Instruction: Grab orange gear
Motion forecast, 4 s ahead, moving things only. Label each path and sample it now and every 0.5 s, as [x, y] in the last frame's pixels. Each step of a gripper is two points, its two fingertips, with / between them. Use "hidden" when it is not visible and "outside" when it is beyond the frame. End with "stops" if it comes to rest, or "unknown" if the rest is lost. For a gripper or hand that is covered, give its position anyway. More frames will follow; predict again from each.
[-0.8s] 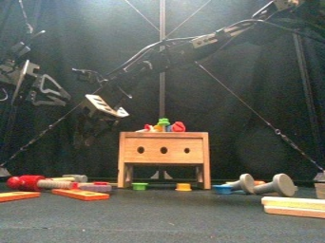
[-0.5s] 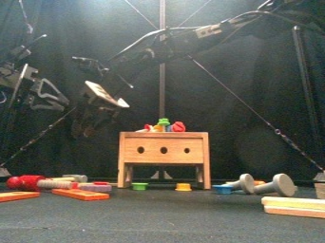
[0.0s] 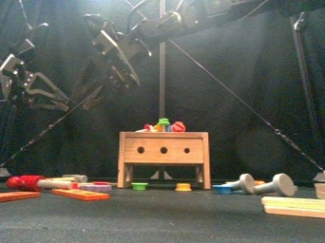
robot's left gripper: [63, 103]/[62, 92] [62, 99]/[55, 86] [65, 102]/[58, 90] [69, 99]/[63, 86] [70, 101]/[66, 89] [82, 117]/[80, 108] [85, 123]/[82, 115] [84, 126]/[80, 118] [83, 127]/[80, 120]
robot's right gripper: [79, 90]/[94, 101] [119, 89]/[131, 106] [173, 112]/[181, 128] [219, 117]/[229, 132] [239, 134]/[255, 141] [251, 160]/[270, 162] [253, 163]/[273, 163] [252, 175]/[274, 174] [255, 182]/[278, 182]

